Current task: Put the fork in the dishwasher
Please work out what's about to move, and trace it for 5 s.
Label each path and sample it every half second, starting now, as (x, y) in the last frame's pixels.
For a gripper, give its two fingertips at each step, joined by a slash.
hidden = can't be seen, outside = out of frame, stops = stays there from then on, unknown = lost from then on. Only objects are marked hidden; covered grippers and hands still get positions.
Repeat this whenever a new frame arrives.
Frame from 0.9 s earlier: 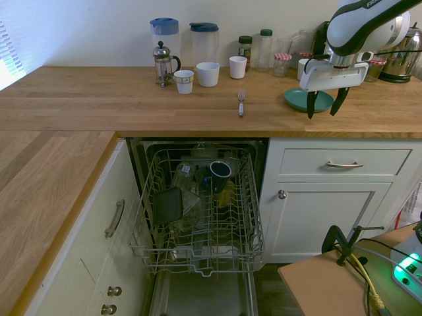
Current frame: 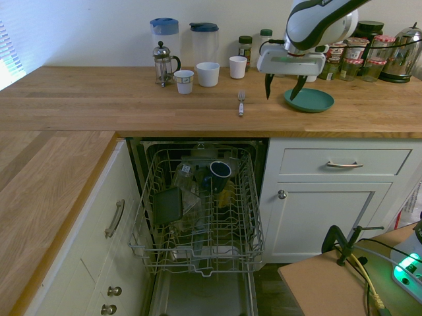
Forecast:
fork with white handle: (241, 104) (241, 104) (241, 104) (241, 104) (241, 104) (242, 104) (242, 104) (245, 97) (257, 94) (249, 104) (239, 123)
robot gripper: (268, 99)/(291, 101) (242, 97)/(265, 99) (235, 99)/(256, 101) (233, 103)/(254, 105) (233, 105)/(253, 107) (237, 105)/(249, 106) (240, 105)/(244, 105) (243, 97)/(247, 98) (255, 94)/(258, 94) (246, 104)/(250, 104) (235, 123)/(240, 123)

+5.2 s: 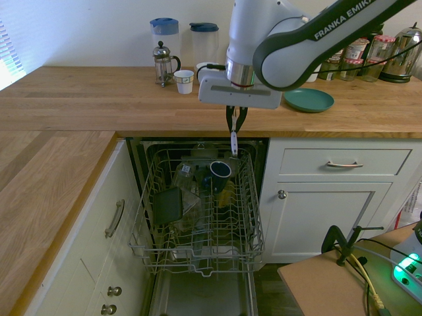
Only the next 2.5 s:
fork with white handle: (234, 134) (234, 179) (231, 195) (227, 208) (227, 214) (228, 218)
robot gripper: (231, 133)/(236, 133) (231, 177)/(237, 177) (228, 192)/(234, 192) (224, 206)/(230, 206) (224, 210)/(230, 209) (224, 213)/(230, 212)

